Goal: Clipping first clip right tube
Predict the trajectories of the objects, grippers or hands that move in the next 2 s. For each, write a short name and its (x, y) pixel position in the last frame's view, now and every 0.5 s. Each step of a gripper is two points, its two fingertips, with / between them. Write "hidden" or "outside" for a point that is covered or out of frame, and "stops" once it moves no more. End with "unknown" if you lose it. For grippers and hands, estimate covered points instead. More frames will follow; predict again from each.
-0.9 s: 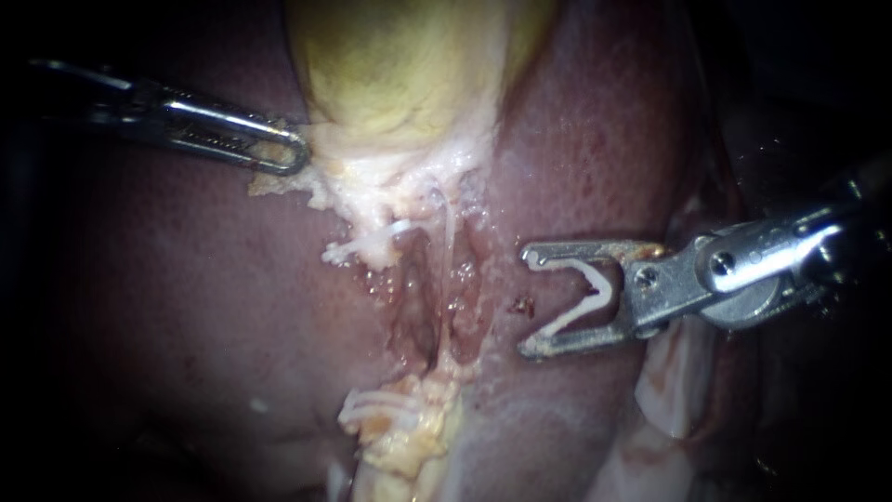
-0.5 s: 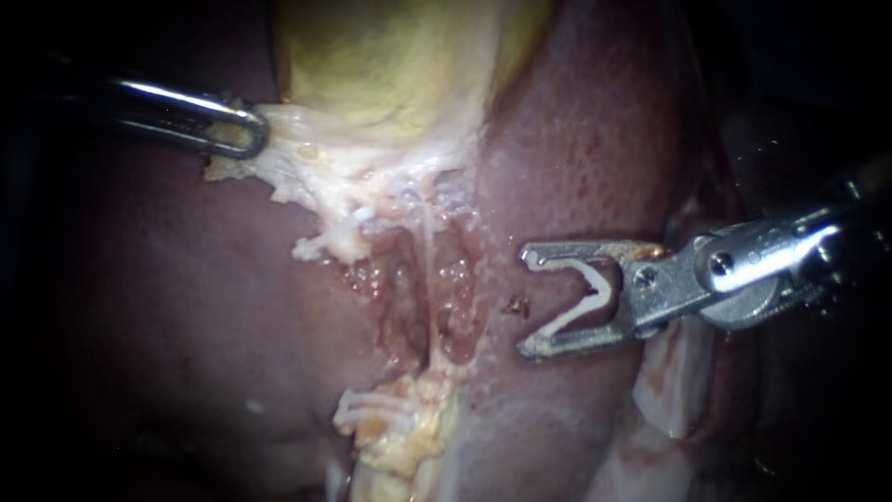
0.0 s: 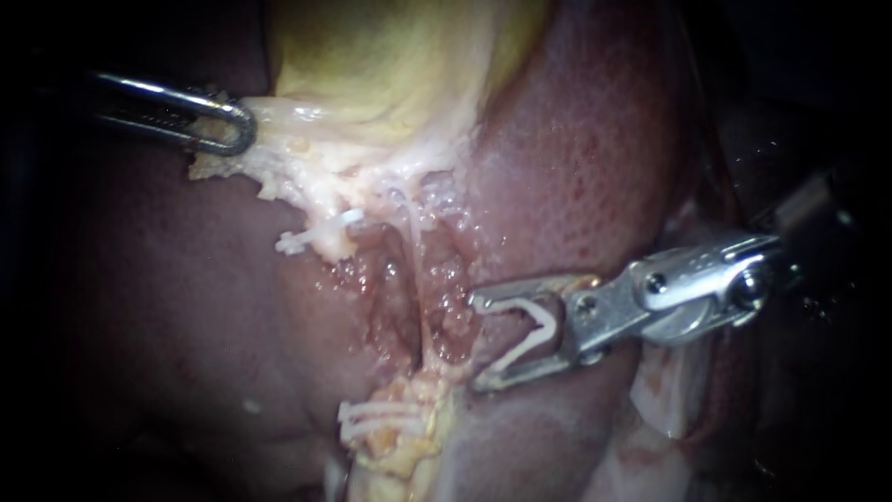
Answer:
white surgical clip: (520, 336) (460, 329) (437, 366) (418, 384) (410, 378)
right gripper: (471, 298)/(475, 385) (425, 297)/(410, 374) (391, 334)/(391, 415) (366, 364)/(372, 423) (360, 374)/(360, 399)

